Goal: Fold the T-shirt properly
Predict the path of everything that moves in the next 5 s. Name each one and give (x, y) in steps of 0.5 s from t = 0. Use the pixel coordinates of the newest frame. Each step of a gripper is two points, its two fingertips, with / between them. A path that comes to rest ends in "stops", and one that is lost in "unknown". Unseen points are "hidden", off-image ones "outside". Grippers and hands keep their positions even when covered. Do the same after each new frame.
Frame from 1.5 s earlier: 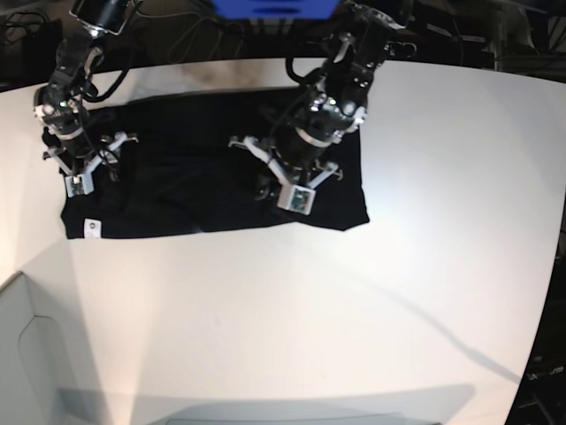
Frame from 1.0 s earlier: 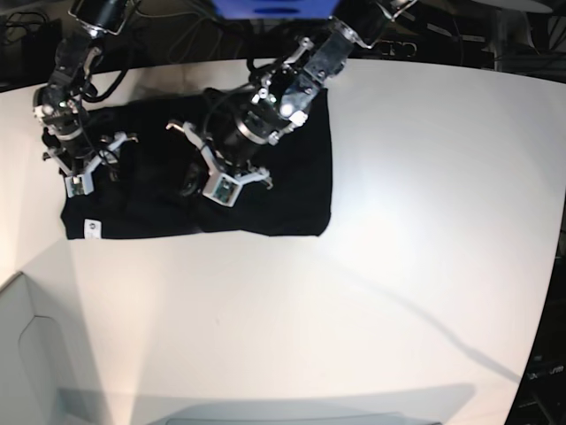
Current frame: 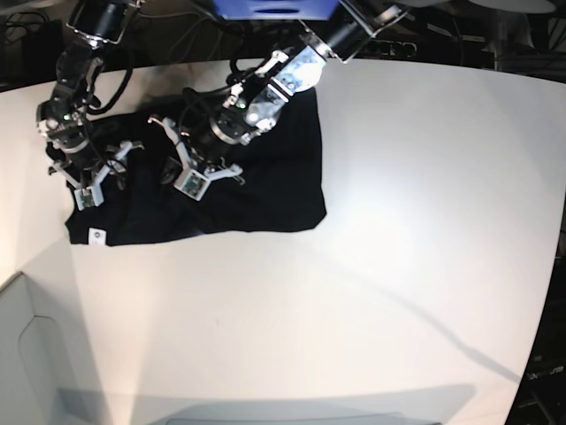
black T-shirt: (195, 167) (194, 168) (193, 169) (193, 169) (193, 169) (193, 169) (193, 169) (193, 171) (186, 166) (215, 177) (230, 180)
robot's left gripper: (168, 184)/(166, 183) (178, 192)/(153, 175) (285, 214)/(236, 193) (323, 195)/(280, 188) (326, 199)/(283, 192) (348, 202)/(303, 195) (342, 196)/(299, 193) (343, 198)/(301, 196) (343, 202)/(300, 200) (345, 211)/(303, 210) (346, 213)/(304, 212)
robot's right gripper: (129, 185)/(107, 190) (121, 187)/(99, 193) (100, 205)/(76, 211) (240, 182)/(217, 198) (136, 153)/(112, 162) (104, 203)/(78, 207) (88, 202)/(62, 201) (90, 196)/(69, 194) (80, 186)/(76, 186) (174, 220)/(169, 222) (286, 200)/(282, 203)

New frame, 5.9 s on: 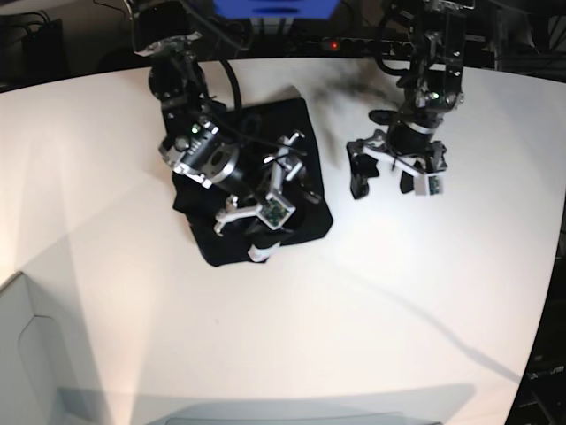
robot's left gripper: (402, 194)/(360, 198) (417, 197)/(375, 203) (440, 194)/(399, 204) (447, 201)/(406, 211) (450, 212)/(409, 223) (465, 213)/(429, 230) (358, 228)/(310, 226) (394, 251)/(352, 261) (399, 189)/(362, 200) (328, 149)/(286, 144) (308, 132)/(277, 126)
robot's right gripper: (314, 195)/(292, 221) (257, 230)/(229, 252) (320, 199)/(298, 227) (235, 207)/(206, 229) (292, 116)/(274, 146) (255, 185)/(229, 210) (253, 179)/(228, 203) (251, 171)/(227, 195) (225, 176)/(198, 198) (215, 181)/(188, 202) (215, 181)/(188, 202)

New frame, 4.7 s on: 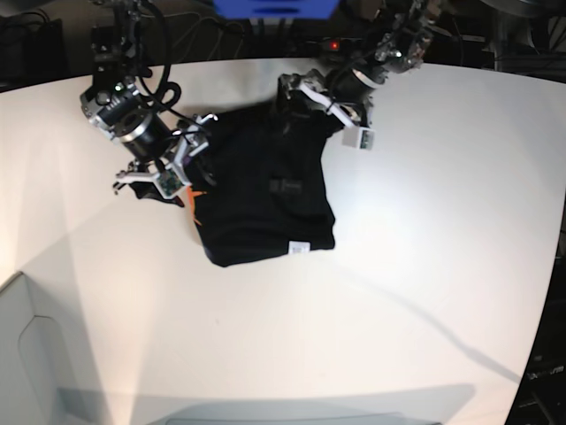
black T-shirt: (260, 181) (258, 181) (257, 178) (267, 171) (269, 170) (270, 169) (271, 168) (267, 169) (258, 173) (226, 182) (188, 176)
robot's left gripper: (316, 140)/(275, 134) (294, 128)/(285, 126) (295, 99)/(293, 99) (331, 108)/(329, 107) (332, 104)/(330, 104) (360, 118)/(333, 116) (339, 181)/(316, 183) (345, 171)/(316, 180) (309, 186)/(304, 187) (249, 230)/(245, 225) (179, 224)/(179, 218)
robot's right gripper: (215, 181)/(188, 201) (215, 181)/(188, 202) (216, 181)/(188, 202) (217, 180)/(190, 201) (217, 180)/(190, 201) (220, 183)/(193, 205) (219, 190)/(192, 211) (218, 190)/(191, 211) (208, 194)/(180, 214) (138, 208)/(107, 217) (115, 191)/(84, 193)

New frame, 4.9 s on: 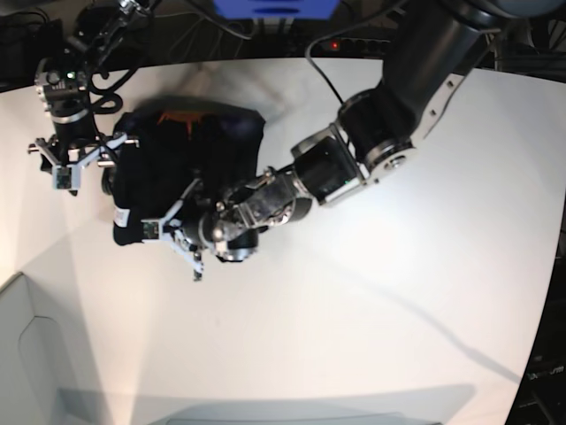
robot's left gripper: (178, 221)/(178, 214) (186, 251)/(186, 224) (218, 333)/(209, 295) (367, 242)/(342, 217) (412, 211)/(384, 191) (439, 204)/(411, 187) (451, 189)/(422, 174) (449, 186)/(420, 170) (447, 179)/(418, 164) (446, 175)/(418, 159) (443, 151)/(415, 135)
robot's right gripper: (113, 193)/(83, 194) (116, 193)/(85, 195) (112, 201)/(96, 202) (121, 170)/(120, 170) (131, 160)/(129, 160) (111, 182)/(110, 182) (229, 157)/(228, 158) (241, 123)/(239, 124) (161, 152)/(159, 152) (150, 187)/(148, 188) (147, 231)/(146, 231)

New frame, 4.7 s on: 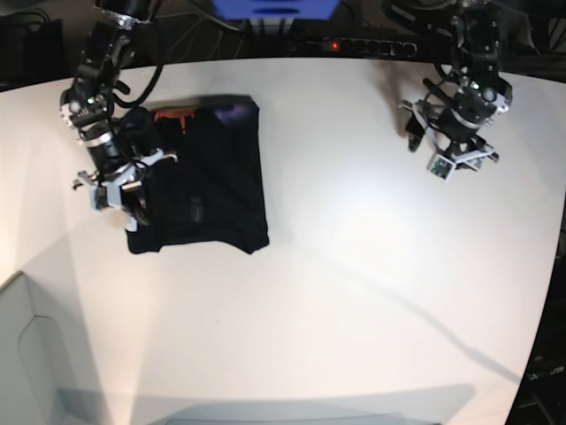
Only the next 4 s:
robot's left gripper: (446, 169)/(417, 153) (441, 140)/(413, 123) (454, 133)/(424, 119) (451, 120)/(420, 105) (442, 59)/(441, 59) (418, 10)/(418, 10) outside (383, 24)/(383, 24) (370, 30)/(370, 30)
robot's right gripper: (150, 219)/(148, 220) (146, 226)/(144, 226) (139, 249)/(138, 250) (93, 255)/(92, 255) (91, 108)/(89, 108) (126, 9)/(125, 9) outside (176, 10)/(175, 10) (164, 23)/(162, 23)

